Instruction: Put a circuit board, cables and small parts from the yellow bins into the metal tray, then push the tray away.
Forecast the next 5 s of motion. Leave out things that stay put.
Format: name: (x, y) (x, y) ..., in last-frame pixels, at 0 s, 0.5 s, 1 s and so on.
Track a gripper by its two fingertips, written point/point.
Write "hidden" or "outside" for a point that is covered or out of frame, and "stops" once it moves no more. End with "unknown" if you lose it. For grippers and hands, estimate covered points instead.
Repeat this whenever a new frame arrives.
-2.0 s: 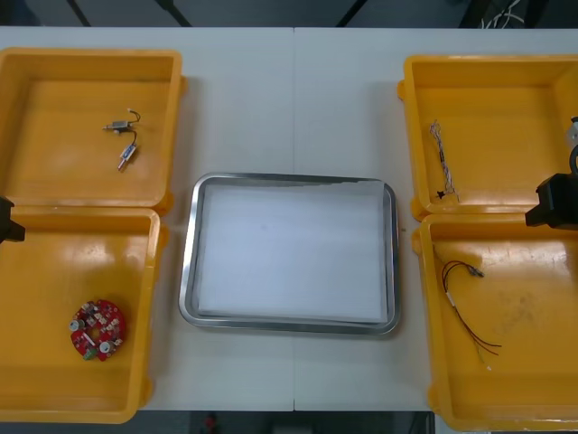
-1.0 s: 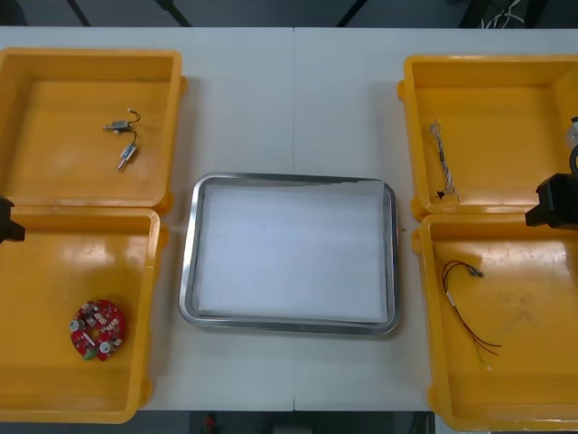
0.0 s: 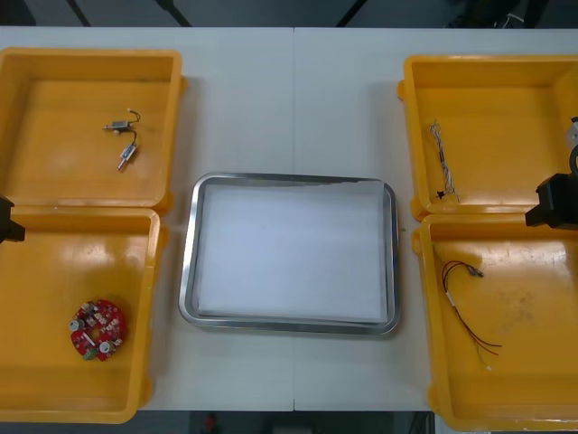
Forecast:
robot's left gripper: (22, 236)/outside (22, 236)/outside (22, 236)/outside (22, 236)/outside (22, 236)/outside (26, 241)/outside (44, 256)/(13, 259) (37, 283)/(8, 273) (57, 296)/(31, 283) (70, 312)/(46, 296) (77, 322)/(54, 303)
robot's right gripper: (527, 222)/(560, 225) (527, 222)/(560, 225) (527, 222)/(560, 225) (527, 222)/(560, 225) (527, 222)/(560, 225) (527, 226)/(560, 229) (519, 249)/(551, 251) (498, 287)/(529, 289) (469, 285)/(497, 288) (462, 296)/(489, 297) (453, 299)/(479, 297)

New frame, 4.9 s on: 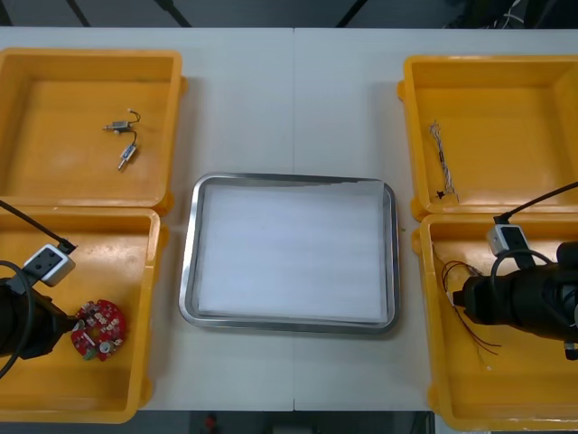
round red circuit board: (98, 330) (98, 330) (98, 330) (98, 330) (98, 330) (98, 330) (96, 328) (95, 325) (83, 313) (86, 284) (101, 248)
red, black and yellow cable: (463, 307) (463, 307) (465, 306) (468, 306) (470, 305) (477, 305) (493, 304) (515, 292) (518, 272) (519, 264) (522, 261)
robot's left gripper: (76, 321)/(54, 303) (77, 329)/(55, 309) (82, 342)/(62, 322) (88, 333)/(68, 313) (85, 331)/(65, 311) (89, 332)/(69, 312) (82, 324)/(76, 319) (83, 321)/(77, 316) (68, 316)/(61, 311) (33, 282)/(25, 278) (32, 245)/(24, 241)
robot's right gripper: (454, 299)/(481, 298) (445, 302)/(471, 299) (443, 301)/(469, 296) (448, 300)/(468, 296) (459, 297)/(460, 297) (461, 295)/(462, 295) (486, 298)/(487, 298) (509, 284)/(510, 284) (505, 255)/(505, 255) (511, 247)/(511, 247) (512, 245)/(512, 245)

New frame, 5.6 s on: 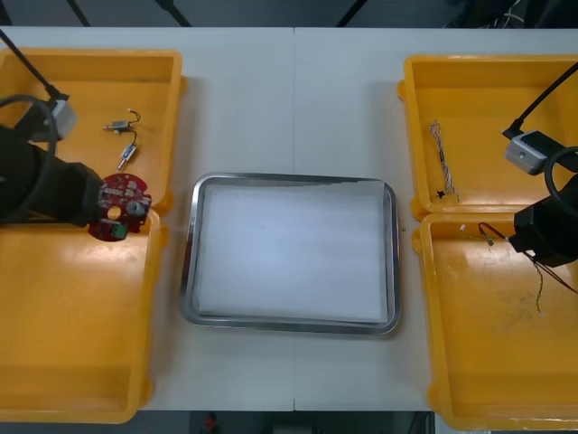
round red circuit board: (117, 207) (189, 213) (221, 248) (235, 271) (233, 277) stops
red, black and yellow cable: (526, 258) (526, 258) (526, 258) (526, 258) (526, 258) (526, 258) (504, 256) (438, 259) (377, 271) (344, 283) (333, 290)
robot's left gripper: (94, 216)/(84, 216) (169, 223)/(160, 223) (207, 258)/(198, 258) (221, 280)/(213, 281) (227, 285)/(207, 285) (241, 273)/(209, 274) (183, 196)/(149, 208) (111, 100)/(85, 126) (54, 65)/(35, 94) (91, 84)/(78, 109) (122, 111)/(116, 136)
robot's right gripper: (512, 245)/(513, 245) (513, 245)/(513, 244) (513, 244)/(513, 244) (513, 244)/(513, 244) (513, 244)/(513, 244) (513, 244)/(513, 244) (493, 235)/(493, 235) (419, 246)/(419, 246) (336, 267)/(336, 266) (317, 284)/(317, 284) (308, 289)/(308, 289)

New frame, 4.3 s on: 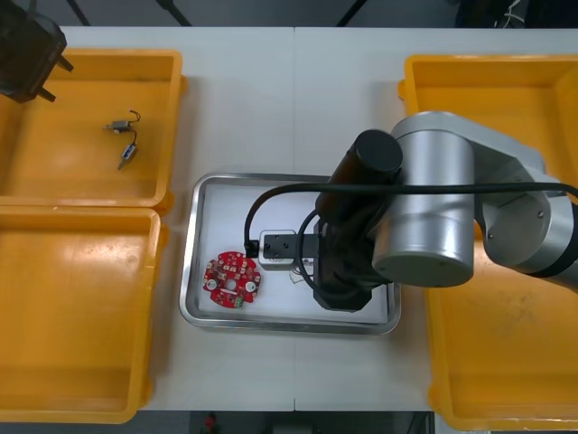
red, black and yellow cable: (350, 279) (337, 289) (327, 291) (323, 291) stops
small silver solenoid with wire: (122, 125) (122, 125) (122, 125) (122, 126) (119, 126) (105, 118) (90, 111) (79, 104) (87, 109) (96, 117) (103, 126)
small silver solenoid with wire: (128, 152) (128, 152) (128, 152) (128, 152) (126, 152) (115, 147) (104, 142) (95, 137) (92, 141) (91, 145) (94, 150)
robot's left gripper: (70, 73)/(56, 100) (116, 96)/(108, 121) (127, 120)/(121, 144) (133, 123)/(127, 147) (130, 133)/(127, 140) (128, 129)/(126, 135) (91, 114)/(84, 119) (89, 111)/(82, 116) (93, 101)/(87, 106) (107, 121)/(101, 126) (121, 132)/(115, 138)
robot's right gripper: (321, 275)/(321, 275) (312, 291)/(312, 291) (306, 294)/(306, 290) (325, 288)/(327, 256) (373, 226)/(388, 200) (427, 183)/(454, 167) (458, 166)/(488, 161) (462, 147)/(490, 147) (442, 154)/(469, 154) (433, 163)/(458, 161) (441, 162)/(447, 162)

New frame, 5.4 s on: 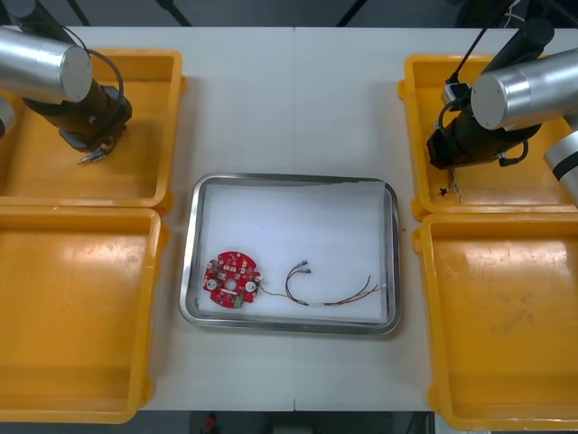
twisted white and black cable: (446, 161) (463, 156) (480, 151) (487, 145) (486, 141) (491, 139) stops
small silver solenoid with wire: (108, 134) (109, 132) (109, 131) (109, 130) (109, 130) (109, 130) (109, 130) (110, 129) (107, 122) (99, 96) (134, 103)
robot's left gripper: (125, 130)/(112, 142) (122, 134)/(102, 150) (117, 119)/(95, 136) (111, 101)/(89, 118) (106, 109)/(85, 126) (119, 119)/(99, 135) (118, 127)/(109, 134) (123, 128)/(117, 132) (116, 122)/(109, 125) (104, 101)/(96, 105) (141, 97)/(134, 104)
robot's right gripper: (445, 162)/(446, 162) (461, 158)/(461, 157) (477, 149)/(478, 149) (484, 140)/(484, 140) (477, 138)/(477, 138) (487, 135)/(487, 134) stops

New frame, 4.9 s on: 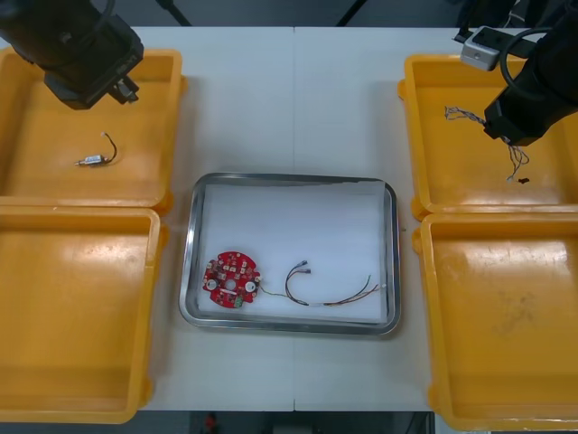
twisted white and black cable: (493, 138) (493, 138) (493, 138) (493, 138) (493, 138) (493, 138) (493, 138) (486, 145) (475, 156) (407, 186) (340, 215)
small silver solenoid with wire: (125, 90) (172, 151) (210, 177) hidden hidden (239, 220) stops
robot's left gripper: (132, 92)/(125, 99) (176, 147)/(169, 152) (231, 191)/(224, 197) (244, 214)/(237, 219) (253, 208)/(230, 225) (233, 155)/(217, 184) (135, 84)/(122, 115) (73, 86)/(65, 114) (56, 99)/(47, 126) (69, 118)/(61, 144) (97, 142)/(89, 166)
robot's right gripper: (489, 134)/(489, 134) (489, 134)/(489, 134) (489, 134)/(489, 134) (489, 134)/(489, 134) (489, 134)/(489, 134) (489, 134)/(489, 134) (489, 134)/(490, 134) (488, 141)/(488, 140) (469, 153)/(469, 152) (400, 184)/(400, 183) (335, 210)/(335, 209)

